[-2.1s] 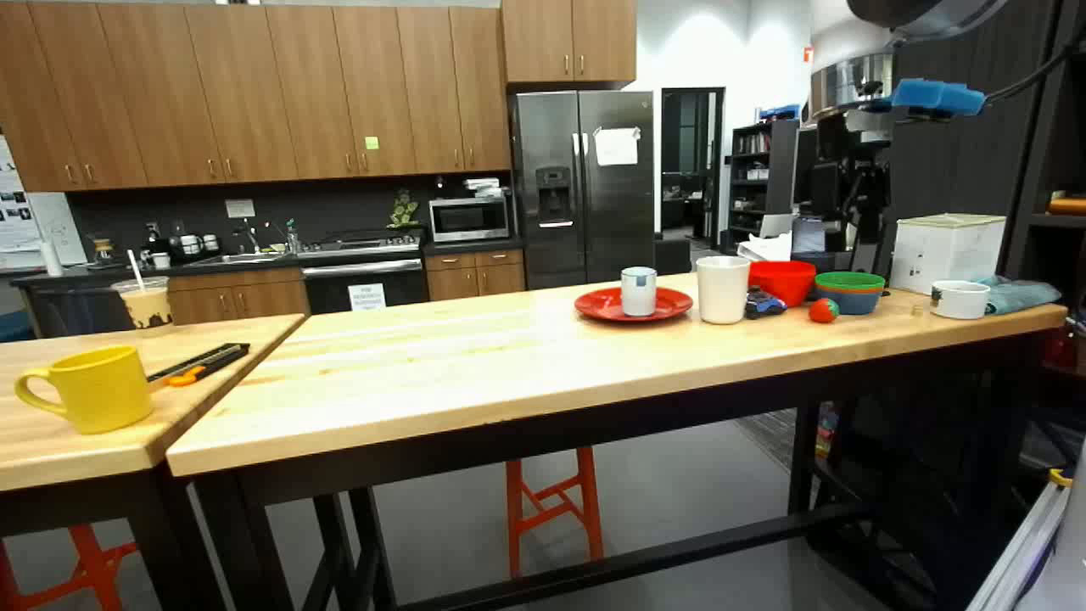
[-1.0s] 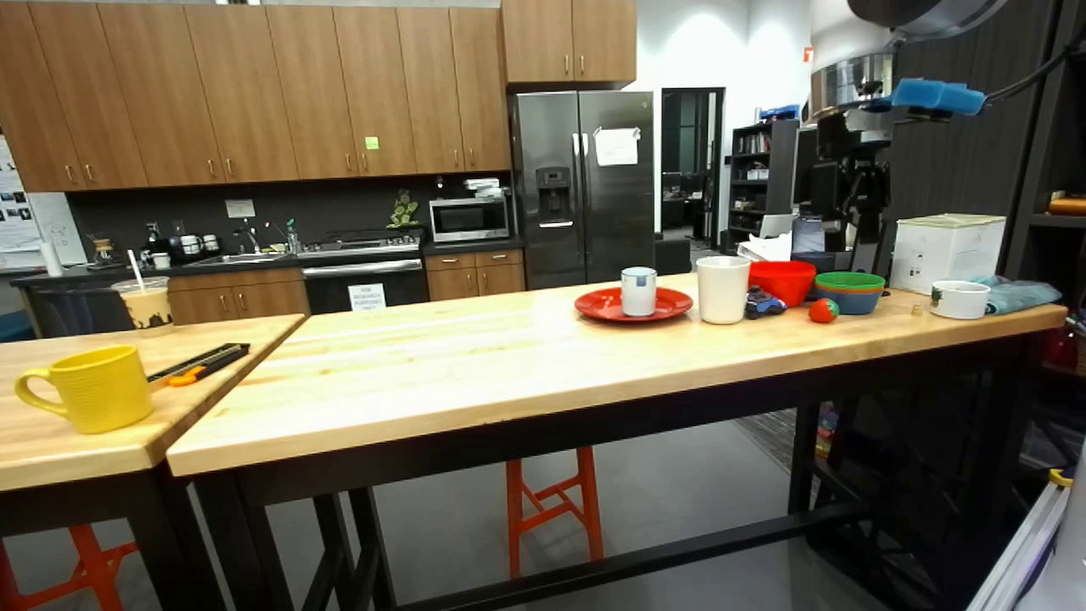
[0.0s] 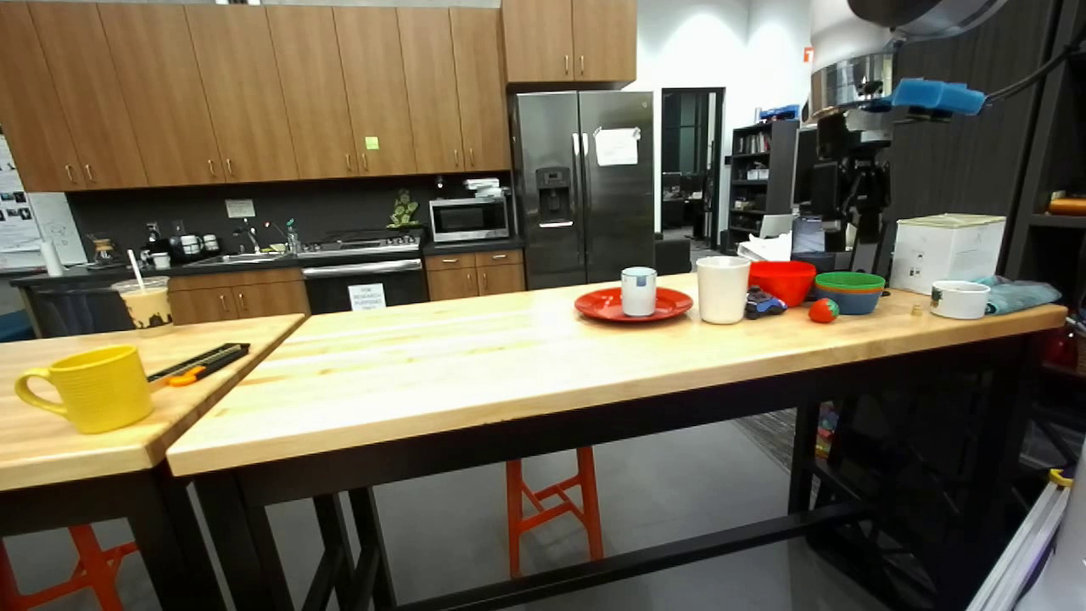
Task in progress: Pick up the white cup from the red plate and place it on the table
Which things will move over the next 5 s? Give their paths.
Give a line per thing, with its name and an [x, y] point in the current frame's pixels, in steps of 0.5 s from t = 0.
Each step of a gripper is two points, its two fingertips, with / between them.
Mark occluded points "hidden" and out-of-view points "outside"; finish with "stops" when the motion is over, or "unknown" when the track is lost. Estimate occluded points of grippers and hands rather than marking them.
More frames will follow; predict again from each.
gripper: [866, 246]/[836, 253] [832, 264]/[802, 272] [744, 305]/[718, 316] [684, 304]/[663, 315] [665, 296]/[644, 306] [665, 297]/[644, 307] [662, 279]/[643, 291] [644, 253]/[628, 267] [642, 277]/[627, 291] stops

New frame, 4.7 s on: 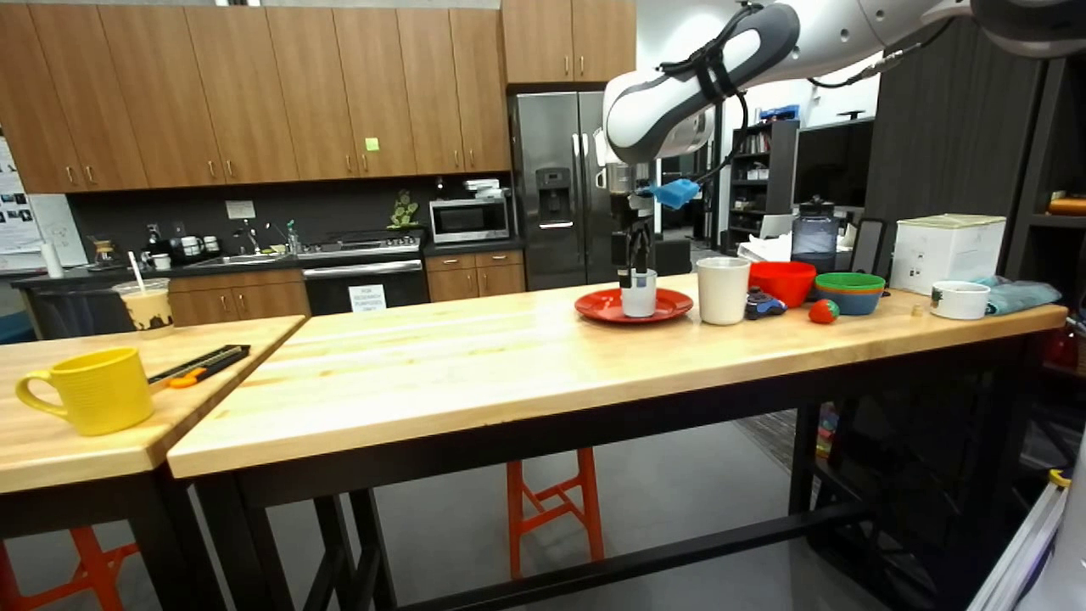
gripper: [642, 274]/[628, 287] [642, 274]/[628, 287] [637, 256]/[626, 270] [630, 247]/[623, 261] [640, 252]/[634, 265] [655, 272]/[647, 285] [661, 288]/[653, 302] [658, 284]/[649, 299] [638, 257]/[633, 273] [639, 275]/[634, 291] [651, 294]/[647, 309]

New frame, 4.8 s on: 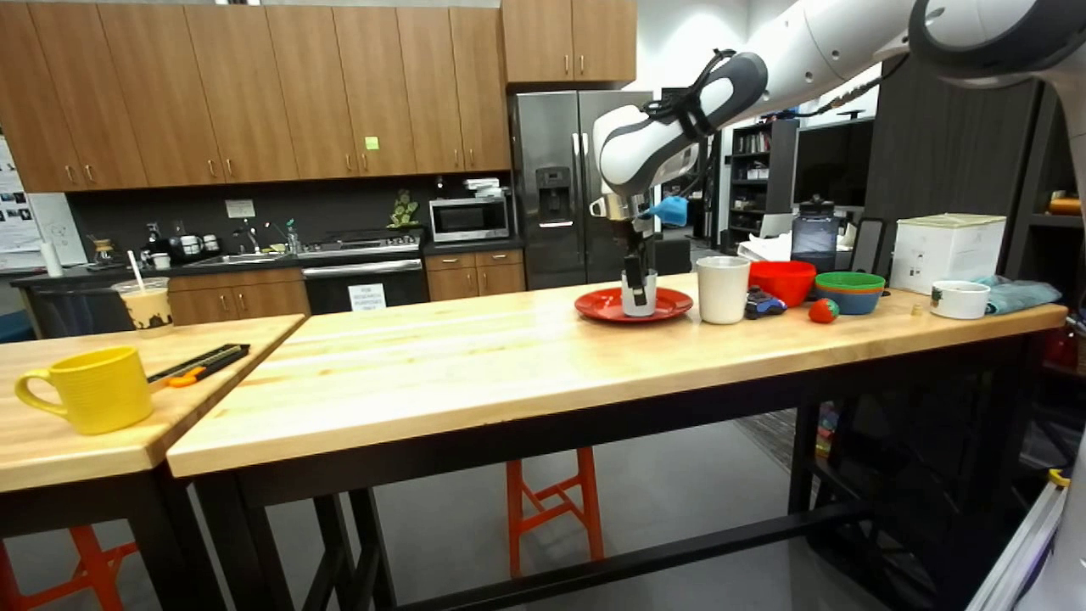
small white cup: [638, 292] [636, 286] [633, 281] [631, 271] [630, 242] [628, 213] [648, 215] [674, 225] [701, 267] [728, 312] [722, 321]
gripper: [647, 289]/[643, 305] [652, 299]/[650, 309] [647, 299]/[647, 301] [628, 275]/[627, 276] [618, 248]/[617, 249] [627, 214]/[627, 215] [647, 199]/[647, 200] [671, 225]/[670, 225] [706, 260]/[705, 260] [726, 317]/[724, 318] [716, 329]/[714, 330]

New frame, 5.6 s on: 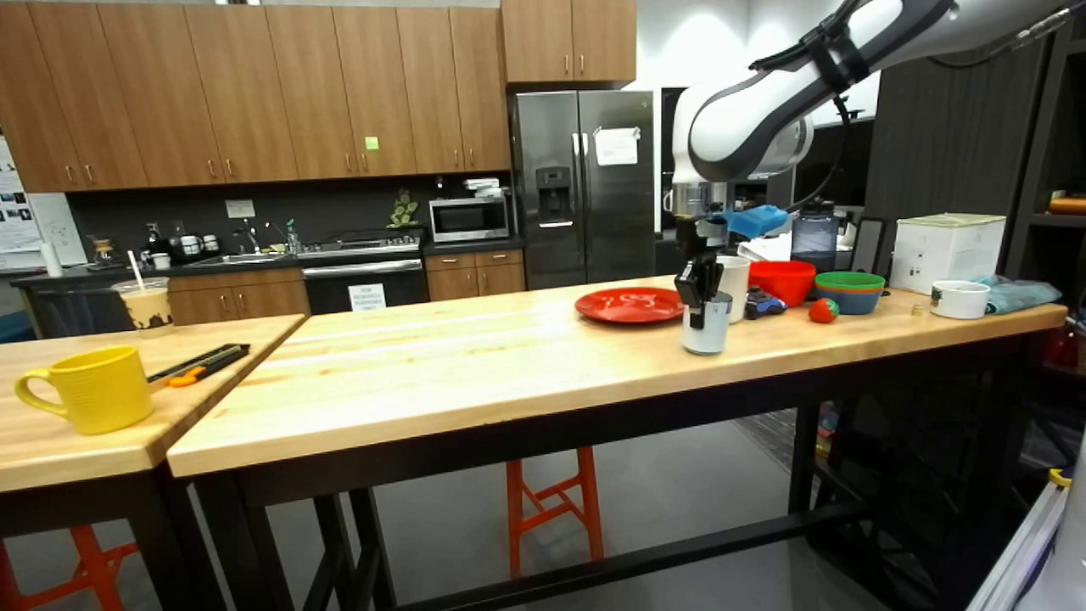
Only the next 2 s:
small white cup: [706, 322] [693, 320] [674, 314] [663, 311] [653, 312]
gripper: [700, 327]/[699, 328] [690, 323]/[689, 325] [670, 323]/[668, 327] [657, 301]/[655, 312] [644, 245]/[645, 260]

